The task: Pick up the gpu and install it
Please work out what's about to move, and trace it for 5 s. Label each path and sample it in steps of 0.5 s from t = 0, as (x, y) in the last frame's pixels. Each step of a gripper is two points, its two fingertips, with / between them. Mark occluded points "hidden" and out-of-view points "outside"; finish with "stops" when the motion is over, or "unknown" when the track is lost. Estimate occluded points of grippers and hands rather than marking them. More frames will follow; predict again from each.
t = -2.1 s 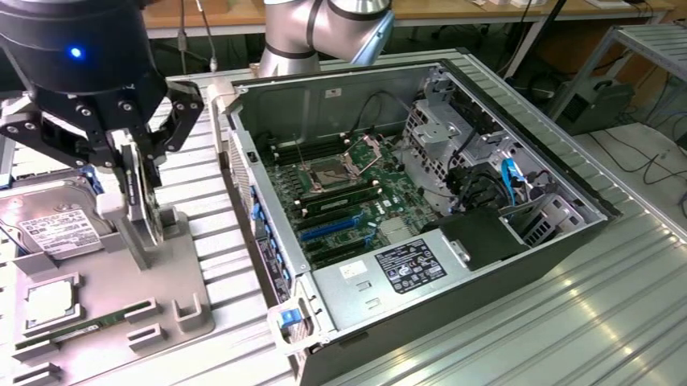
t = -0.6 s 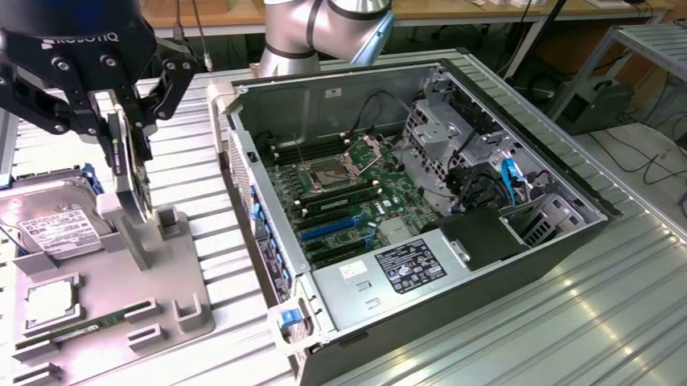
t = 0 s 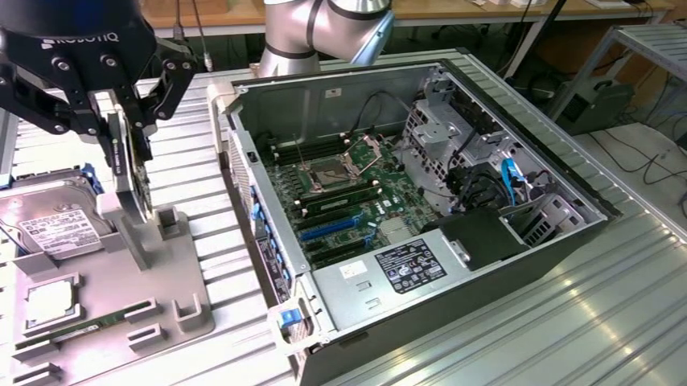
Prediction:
green graphics card with black fan: (126, 160) (134, 159) (144, 158) (156, 156) (171, 152) (181, 150) (190, 148) (198, 146) (206, 144) (214, 143) (223, 141)
gripper: (143, 155)/(120, 160) (150, 154)/(127, 158) (161, 152)/(139, 156) (172, 150)/(150, 154) (182, 149)/(160, 152) (194, 146)/(173, 150) (201, 145)/(180, 149) (209, 144)/(188, 147) (215, 143)/(195, 146) (221, 141)/(201, 145) (229, 140)/(210, 143)

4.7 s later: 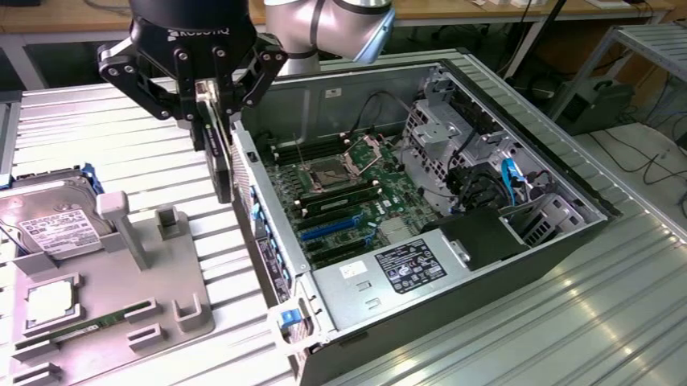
green graphics card with black fan: (217, 143) (227, 140) (234, 139) (243, 137) (254, 135) (262, 133) (272, 131) (282, 129) (293, 128) (303, 126) (313, 124)
gripper: (224, 141)/(204, 144) (233, 139)/(213, 143) (240, 138)/(221, 141) (249, 137)/(230, 140) (259, 135)/(240, 138) (268, 133)/(250, 136) (276, 132)/(259, 135) (286, 130)/(269, 133) (296, 128)/(279, 131) (306, 126)/(289, 129) (315, 125)/(299, 127)

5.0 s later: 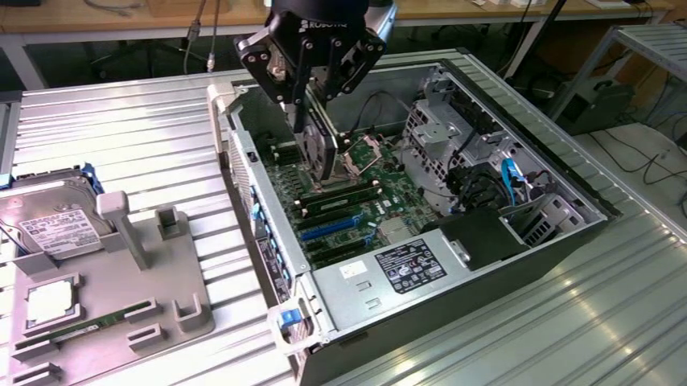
green graphics card with black fan: (313, 124) (321, 123) (327, 122) (335, 120) (342, 119) (348, 118) (354, 117) (361, 115) (366, 114) (370, 113) (377, 111)
gripper: (315, 125)/(299, 127) (323, 123)/(307, 126) (330, 122)/(314, 125) (337, 121)/(322, 124) (344, 120)/(328, 122) (350, 118)/(335, 121) (356, 117)/(342, 120) (362, 116)/(347, 119) (368, 115)/(353, 118) (372, 115)/(358, 117) (380, 113)/(367, 116)

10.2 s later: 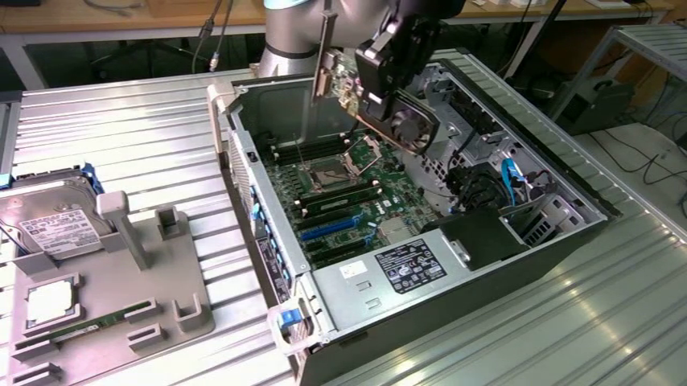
green graphics card with black fan: (385, 106) (383, 105) (381, 105) (379, 104) (377, 104) (375, 104) stops

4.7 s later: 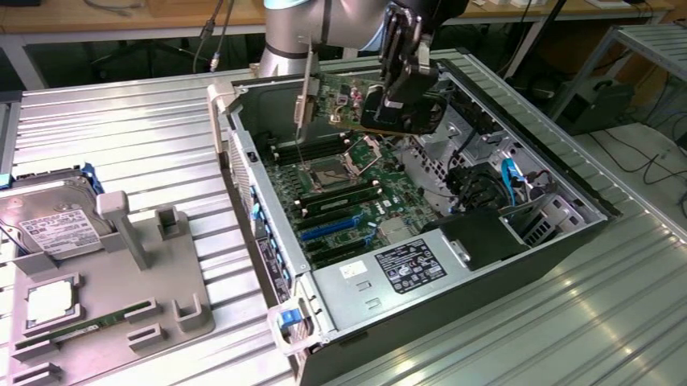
green graphics card with black fan: (371, 104) (371, 104) (371, 104) (371, 105) (372, 106) (372, 108) (369, 111) (366, 115) (363, 121) (361, 127) (358, 132)
gripper: (383, 109)/(385, 119) (383, 109)/(386, 119) (383, 109)/(387, 119) (383, 109)/(388, 119) (383, 110)/(389, 120) (384, 112)/(390, 123) (378, 113)/(384, 123) (375, 117)/(382, 127) (373, 123)/(380, 133) (371, 129)/(378, 139) (369, 133)/(375, 142)

